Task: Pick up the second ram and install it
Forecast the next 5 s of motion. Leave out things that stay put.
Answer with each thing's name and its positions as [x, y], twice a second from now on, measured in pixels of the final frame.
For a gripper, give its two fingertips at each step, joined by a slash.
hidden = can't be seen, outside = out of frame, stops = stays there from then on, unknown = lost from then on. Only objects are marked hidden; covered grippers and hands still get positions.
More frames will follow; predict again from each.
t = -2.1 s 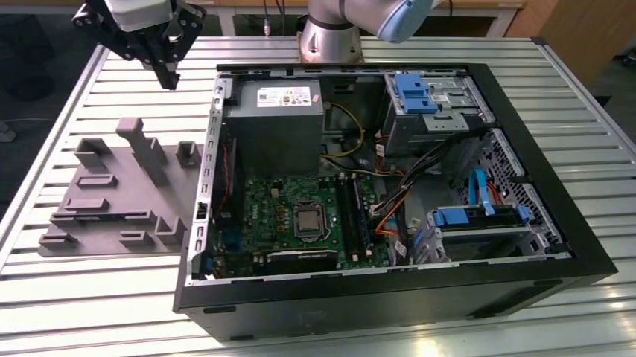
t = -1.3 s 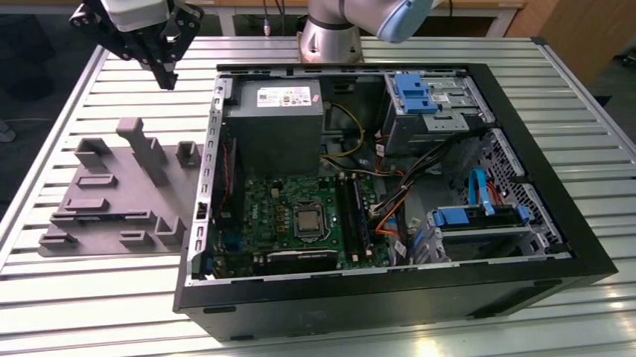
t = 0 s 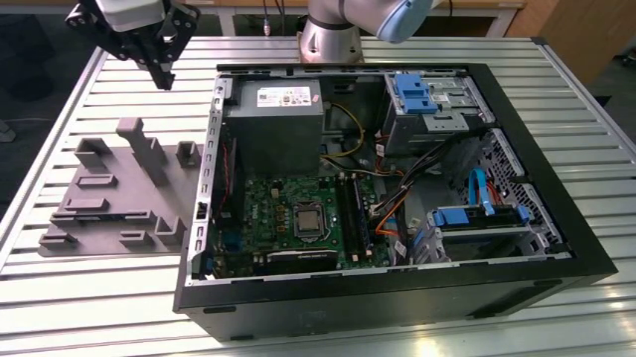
gripper: [171, 101]/[169, 101] [170, 101]/[168, 101] [169, 101]/[166, 101] [169, 101]/[166, 101] [168, 101]/[166, 101] [163, 102]/[161, 102] [158, 102]/[156, 102] [154, 102]/[151, 102] [150, 102]/[148, 102] stops

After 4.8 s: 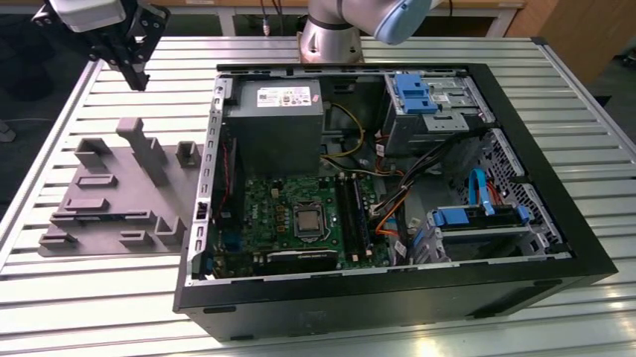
gripper: [146, 102]/[144, 103] [144, 103]/[142, 103] [142, 103]/[140, 103] [140, 103]/[138, 103] [138, 103]/[136, 103] [135, 103]/[132, 103] [128, 103]/[126, 103] [123, 105]/[120, 105] [121, 109]/[119, 109] [119, 109]/[117, 109] [113, 109]/[111, 109]

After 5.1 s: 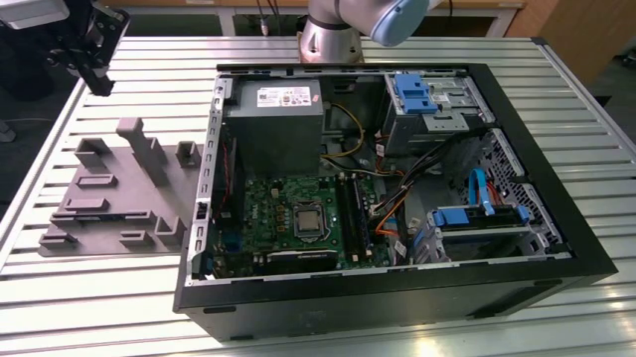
gripper: [112, 109]/[110, 109] [108, 110]/[105, 110] [104, 110]/[102, 110] [99, 110]/[96, 110] [95, 110]/[92, 111] [91, 111]/[89, 111] [88, 111]/[85, 111] [80, 111]/[78, 111] [71, 112]/[69, 112] [64, 112]/[62, 112] [64, 112]/[61, 112]

